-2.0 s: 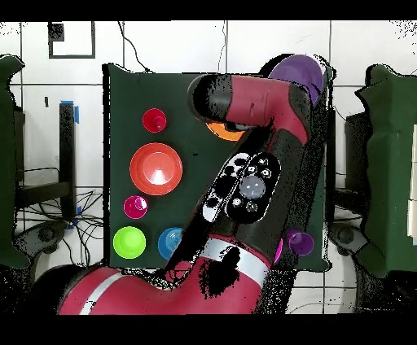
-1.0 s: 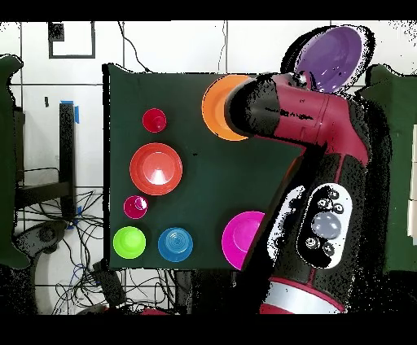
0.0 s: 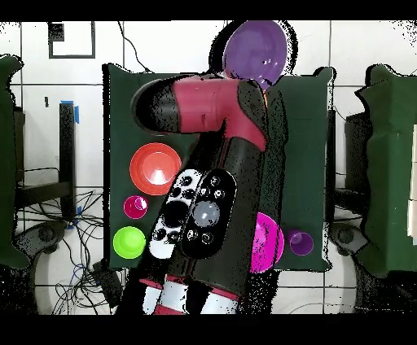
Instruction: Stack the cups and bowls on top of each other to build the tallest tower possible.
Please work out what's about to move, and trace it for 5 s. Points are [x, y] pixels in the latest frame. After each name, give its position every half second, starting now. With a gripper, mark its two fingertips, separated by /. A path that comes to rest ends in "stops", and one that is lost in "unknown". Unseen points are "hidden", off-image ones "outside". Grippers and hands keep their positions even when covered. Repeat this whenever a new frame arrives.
purple bowl: [255, 55] [232, 53] [217, 42] [207, 23] [210, 14] [234, 6] [241, 3] [215, 15] [190, 34] [201, 41] [240, 44]
gripper: [219, 82]/[219, 82] [202, 76]/[202, 76] [190, 57]/[190, 57] [182, 40]/[182, 40] [195, 31]/[195, 31] [214, 24]/[214, 24] [216, 26]/[216, 26] [186, 48]/[186, 48] [171, 69]/[171, 69] [197, 67]/[197, 67] [228, 67]/[228, 67]

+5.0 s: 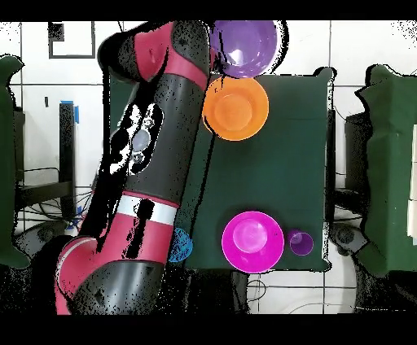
purple bowl: [244, 44] [249, 47] [228, 48] [222, 51] [240, 49] [255, 47] [258, 52] [255, 59] [253, 64] [251, 70] [248, 76]
gripper: [224, 67]/[224, 67] [227, 68]/[227, 68] [209, 71]/[209, 71] [205, 75]/[205, 75] [223, 73]/[223, 73] [237, 72]/[237, 72] [239, 79]/[239, 79] [238, 88]/[238, 88] [237, 91]/[237, 91] [236, 96]/[236, 96] [233, 102]/[233, 102]

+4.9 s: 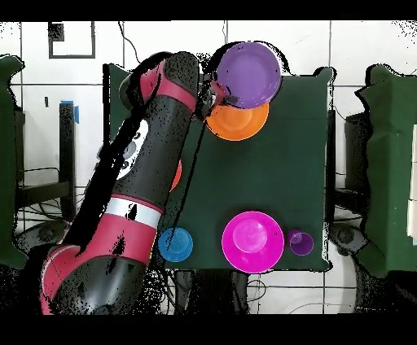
purple bowl: [249, 76] [244, 77] [236, 76] [233, 76] [232, 76] [234, 76] [236, 76] [239, 77] stops
gripper: [233, 101]/[233, 101] [229, 103]/[229, 103] [222, 102]/[222, 102] [218, 102]/[218, 102] [218, 102]/[218, 102] [220, 102]/[220, 102] [223, 103]/[223, 103] stops

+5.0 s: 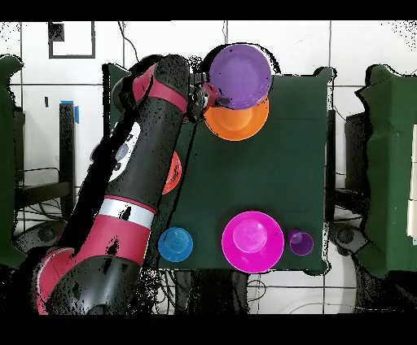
purple bowl: [240, 77] [240, 77] [240, 77] [240, 79] [240, 81] [240, 81] [242, 93] [242, 100] stops
orange bowl: [235, 107] [235, 107] [235, 107] [235, 107] [235, 107] [235, 107] [240, 103] [241, 98] stops
gripper: [226, 103]/[226, 103] [226, 103]/[226, 103] [226, 103]/[226, 103] [226, 105]/[226, 105] [226, 106]/[226, 106] [225, 106]/[225, 106] [222, 111]/[229, 101] [222, 111]/[229, 101] [222, 111]/[229, 101] [222, 110]/[229, 101] [219, 109]/[226, 99]

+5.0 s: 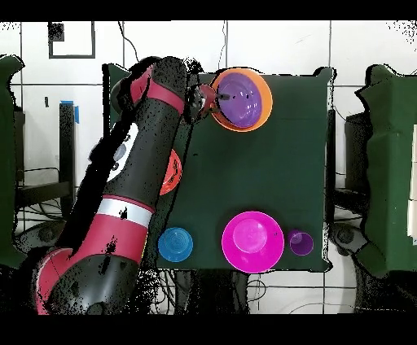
orange bowl: [240, 100] [234, 103] stops
gripper: [219, 109]/[227, 99] [208, 108]/[216, 98] [196, 112]/[204, 102] [194, 111]/[202, 101] [197, 109]/[205, 99] [202, 108]/[211, 99] [191, 101]/[200, 91] [167, 90]/[177, 81] [145, 84]/[156, 74] [129, 79]/[140, 70] [132, 83]/[142, 74]

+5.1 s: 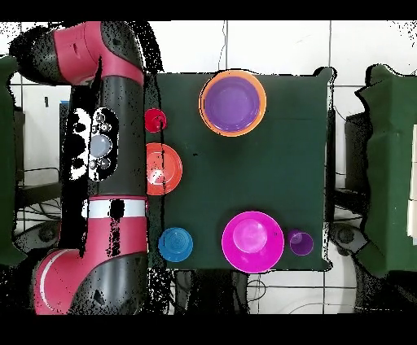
gripper: [132, 83]/[143, 74] [142, 82]/[152, 74] [154, 87]/[164, 79] [158, 91]/[169, 84] [153, 95]/[163, 88] [148, 97]/[158, 89] [146, 98]/[156, 90] [146, 101]/[156, 94] [142, 104]/[152, 97] [139, 111]/[149, 105] [143, 118]/[153, 112]

